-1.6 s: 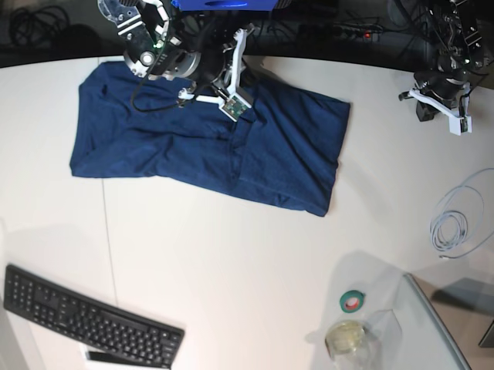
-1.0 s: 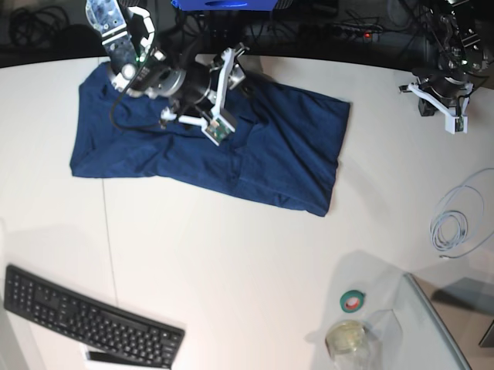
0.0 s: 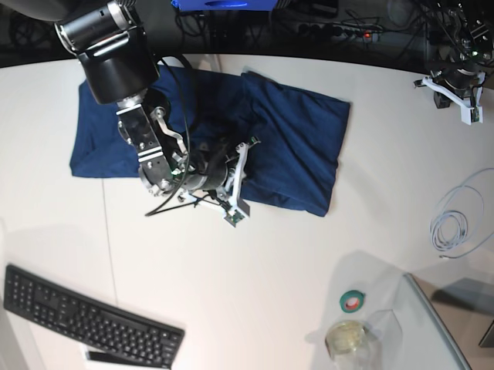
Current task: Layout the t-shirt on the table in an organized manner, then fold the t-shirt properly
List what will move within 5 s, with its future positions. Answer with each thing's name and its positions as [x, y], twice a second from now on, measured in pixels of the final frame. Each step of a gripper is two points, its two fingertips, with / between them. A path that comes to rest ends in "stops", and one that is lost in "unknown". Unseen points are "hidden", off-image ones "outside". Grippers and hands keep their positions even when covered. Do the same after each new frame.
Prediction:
robot's left gripper: [439, 104]/[439, 104] [439, 104]/[439, 104] [439, 110]/[439, 110] [435, 120]/[435, 120] [367, 163]/[367, 163] [342, 137]/[342, 137] [340, 117]/[340, 117] [359, 136]/[359, 136] [350, 168]/[350, 168] [318, 156]/[317, 156] [321, 131]/[321, 131]
robot's right gripper: [248, 179]/[245, 181] [231, 190]/[229, 191] [219, 196]/[217, 196] [188, 210]/[166, 216] [73, 171]/[51, 165] [57, 108]/[30, 96] [76, 104]/[50, 94] [80, 108]/[53, 99] stops

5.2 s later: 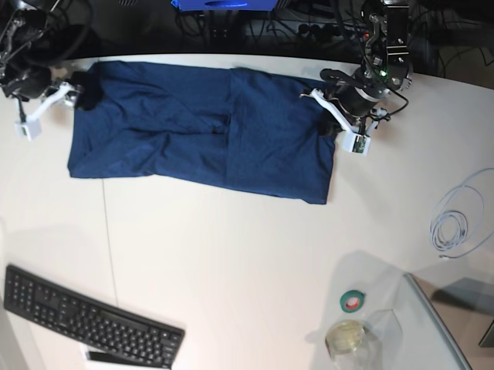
dark blue t-shirt: [205, 129] [205, 129] [207, 129] [209, 129] [210, 128] [226, 131] [243, 135] [248, 135] [251, 135] [254, 135] [257, 134]
robot's left gripper: [321, 132]/[321, 132] [345, 137]/[345, 137] [322, 129]/[322, 129] [322, 130]/[322, 130] [322, 130]/[321, 130] [304, 134]/[303, 133] [300, 133]/[300, 133] [300, 133]/[300, 132] [314, 136]/[314, 136] [317, 130]/[317, 130] [310, 132]/[310, 132]
robot's right gripper: [90, 110]/[62, 103] [106, 121]/[80, 113] [130, 133]/[105, 128] [130, 128]/[112, 124] [122, 125]/[120, 125] [164, 136]/[162, 137] [235, 154]/[233, 155] [266, 146]/[264, 147] [270, 148]/[268, 149] [283, 137]/[281, 138] [291, 142]/[289, 143]

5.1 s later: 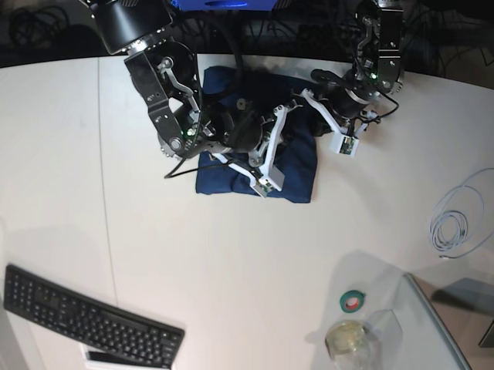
robot's left gripper: [310, 132]/[310, 132] [362, 138]/[362, 138] [420, 123]/[420, 123] [435, 123]/[435, 123] [443, 116]/[443, 116] [443, 114]/[442, 114] [443, 115]/[443, 115] [444, 115]/[443, 115] [441, 114]/[441, 114] stops
robot's right gripper: [290, 141]/[288, 142] [308, 135]/[279, 149] [331, 111]/[305, 131] [237, 166]/[225, 170] [223, 140]/[223, 140] [246, 151]/[246, 151] [294, 172]/[293, 172] [251, 151]/[250, 151] [261, 129]/[261, 129] [308, 101]/[308, 101] [263, 120]/[262, 120]

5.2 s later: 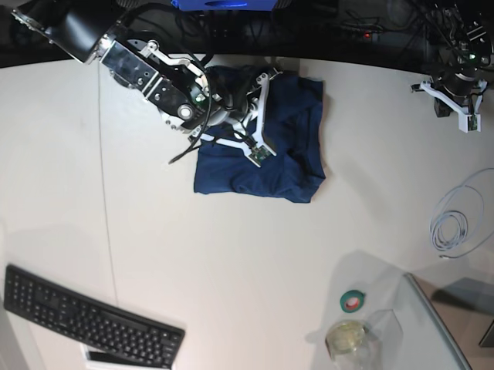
robot's left gripper: [440, 113]/[440, 113] [444, 116]/[444, 116] [449, 109]/[449, 109] [465, 100]/[465, 100] [460, 98]/[459, 98] [458, 97]/[457, 97] [432, 106]/[431, 106] [355, 144]/[355, 144] [321, 159]/[284, 151] [308, 139]/[280, 137] [309, 151]/[305, 149]
robot's right gripper: [262, 116]/[262, 116] [325, 99]/[325, 99] [311, 120]/[311, 120] [301, 104]/[301, 104] [321, 106]/[321, 107] [282, 184]/[281, 184] [282, 208]/[282, 208] [227, 237]/[226, 237] [164, 190]/[164, 190] [160, 181]/[159, 181] [107, 183]/[106, 183]

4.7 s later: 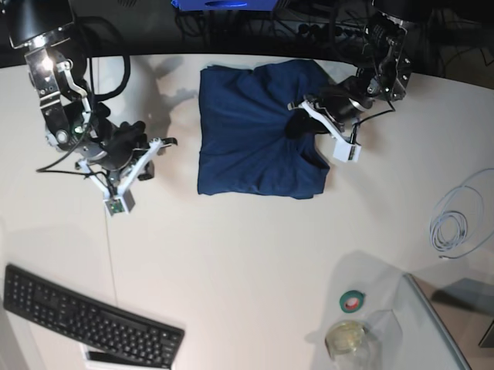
dark blue t-shirt: [262, 130] [264, 140] [244, 157] [206, 150] [199, 160] [195, 166] [192, 170] [190, 173] [190, 173] [187, 174] [183, 173]
robot's left gripper: [295, 134]/[291, 134] [304, 165]/[301, 162] [255, 180]/[255, 175] [212, 179]/[212, 174] [195, 196]/[196, 191] [188, 191]/[189, 186] [175, 235]/[181, 210] [167, 254]/[185, 202] [253, 184]/[253, 184] [263, 157]/[262, 157] [286, 151]/[286, 151]
robot's right gripper: [150, 181]/[150, 181] [97, 167]/[97, 167] [99, 152]/[99, 152] [100, 145]/[99, 145] [111, 144]/[111, 144] [111, 134]/[110, 134] [111, 134]/[110, 134] [111, 135]/[111, 135] [133, 138]/[133, 138] [146, 138]/[146, 138] [135, 130]/[134, 130]

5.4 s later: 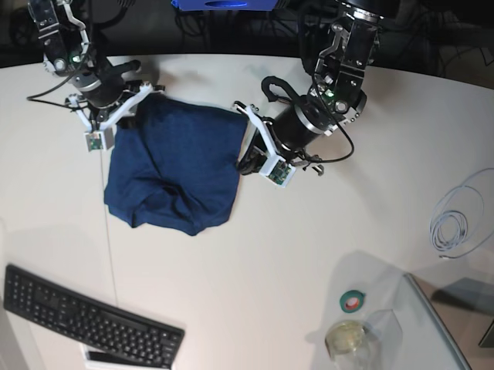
robot's left gripper: [245, 170]/[245, 170] [234, 140]/[234, 140] [241, 134]/[241, 134] [247, 134]/[247, 134] [255, 143]/[255, 143] [227, 150]/[227, 150] [230, 136]/[230, 136] [244, 169]/[243, 169] [205, 216]/[205, 216] [198, 250]/[198, 250] [311, 127]/[311, 127]
robot's right gripper: [138, 131]/[131, 131] [128, 119]/[117, 119] [125, 120]/[121, 120] [107, 135]/[104, 135] [85, 151]/[84, 151] [110, 221]/[108, 221] [110, 212]/[109, 212] [114, 226]/[113, 226] [115, 198]/[115, 198] [90, 185]/[89, 184] [55, 106]/[54, 106]

